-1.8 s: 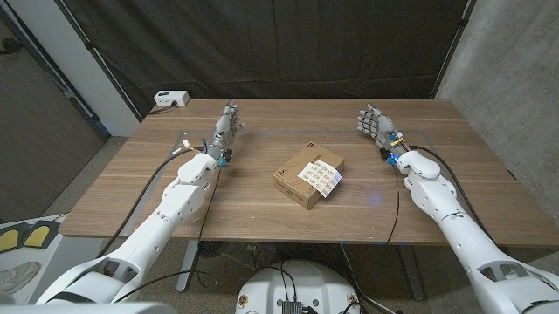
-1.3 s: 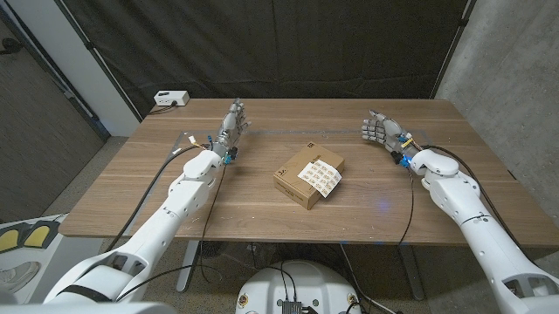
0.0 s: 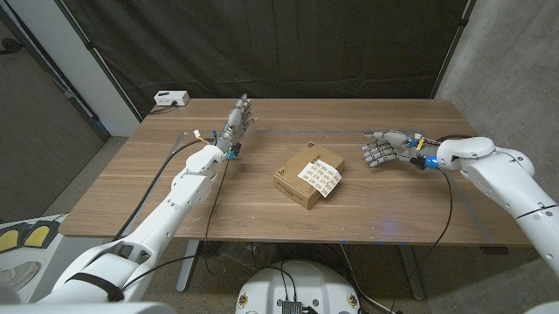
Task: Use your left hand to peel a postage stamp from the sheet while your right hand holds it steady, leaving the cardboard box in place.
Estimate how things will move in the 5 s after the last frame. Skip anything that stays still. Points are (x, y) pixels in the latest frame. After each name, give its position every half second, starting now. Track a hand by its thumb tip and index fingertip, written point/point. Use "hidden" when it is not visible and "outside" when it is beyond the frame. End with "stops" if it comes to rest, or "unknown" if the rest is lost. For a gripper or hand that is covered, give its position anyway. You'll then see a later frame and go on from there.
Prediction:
right robot hand: (364, 135)/(362, 148) (362, 143)/(360, 157) (358, 152)/(358, 167) (355, 160)/(355, 174) (350, 164)/(349, 177) (345, 164)/(342, 176) (342, 160)/(339, 175) (343, 164)/(341, 176) (342, 167)/(342, 180) (338, 171)/(338, 186) (335, 171)/(334, 184)

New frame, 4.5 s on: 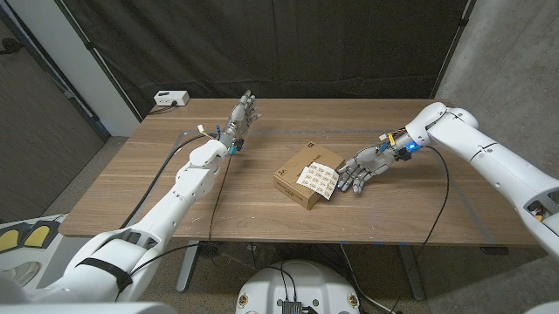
left robot hand: (249, 90)/(254, 97) (248, 91)/(253, 98) (250, 90)/(255, 96) (252, 90)/(256, 96) (252, 90)/(257, 96) (253, 91)/(257, 97) (254, 91)/(258, 97) (254, 90)/(259, 96) (256, 88)/(260, 95) (262, 86)/(266, 93) (269, 84)/(275, 91)
right robot hand: (338, 171)/(338, 186) (335, 171)/(334, 184) (335, 174)/(335, 187) (336, 177)/(341, 193) (333, 175)/(337, 189) (331, 174)/(334, 183) (333, 168)/(334, 173) (339, 155)/(337, 162) (346, 146)/(343, 156) (350, 155)/(349, 159) (351, 167)/(351, 169)

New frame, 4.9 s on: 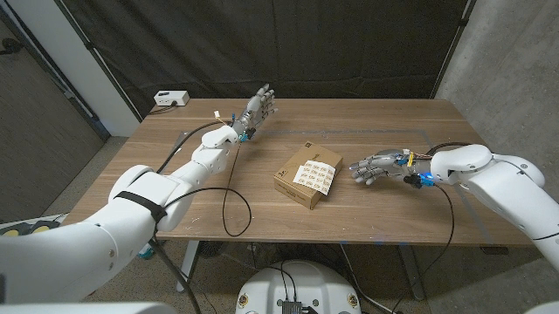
left robot hand: (267, 85)/(273, 92) (276, 83)/(281, 90) (285, 82)/(291, 90) (279, 102)/(285, 110) (288, 93)/(294, 101) (297, 85)/(303, 93) (302, 80)/(309, 88) (303, 77)/(310, 85) (302, 75)/(309, 84) stops
right robot hand: (350, 165)/(349, 168) (352, 174)/(355, 169) (348, 184)/(358, 169) (342, 188)/(357, 169) (337, 192)/(353, 171) (333, 197)/(351, 173) (330, 203)/(349, 175) (328, 202)/(345, 176) (328, 198)/(340, 176) (328, 194)/(336, 175) (326, 189)/(330, 176)

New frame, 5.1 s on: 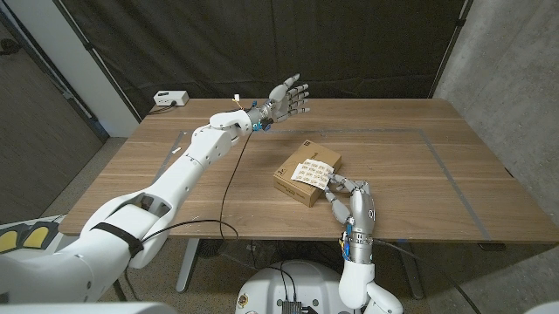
white sheet of postage stamps: (313, 174) (311, 172) (317, 171) (336, 173) (353, 180) (367, 166) (369, 139) (366, 129) (362, 125) (356, 121) (349, 117)
small postage stamp: (301, 167) (299, 166) (305, 165) (325, 166) (343, 176) (361, 168) (362, 141) (359, 132) (355, 127) (350, 121) (344, 116)
left robot hand: (299, 74)/(307, 85) (297, 74)/(306, 86) (295, 74)/(304, 86) (297, 71)/(308, 84) (302, 70)/(313, 81) (305, 70)/(313, 75) (302, 75)/(307, 70) (301, 79)/(306, 70) (306, 81)/(312, 71) (318, 86)/(326, 73) (327, 93)/(338, 79)
right robot hand: (326, 188)/(329, 176) (326, 186)/(323, 181) (332, 185)/(329, 180) (349, 189)/(347, 182) (364, 190)/(361, 184) (372, 173)/(369, 167) (378, 147)/(375, 141) (381, 135)/(377, 128) (379, 128)/(376, 121) (373, 122)/(370, 116) (366, 117)/(363, 111)

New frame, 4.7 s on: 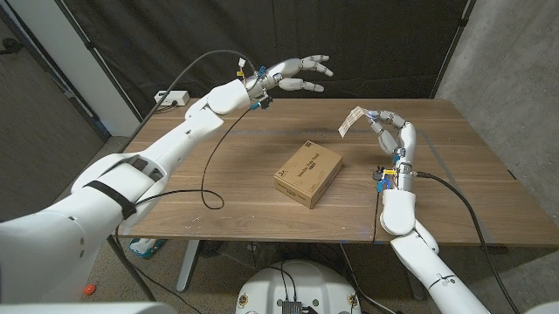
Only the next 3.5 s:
white sheet of postage stamps: (353, 120) (347, 116) (342, 113) (341, 113) (340, 114) (339, 111) (341, 108) (343, 106)
small postage stamp: (348, 119) (342, 114) (338, 111) (336, 109) (338, 108) (337, 106) stops
left robot hand: (323, 89)/(333, 75) (329, 95)/(341, 81) (335, 102)/(348, 88) (336, 108)/(349, 97) (338, 108)/(345, 100) (338, 105)/(340, 99) (335, 102)/(337, 98) (333, 100)/(335, 98)
right robot hand: (369, 120)/(367, 113) (364, 115)/(361, 110) (359, 111)/(355, 106) (357, 109)/(353, 103) stops

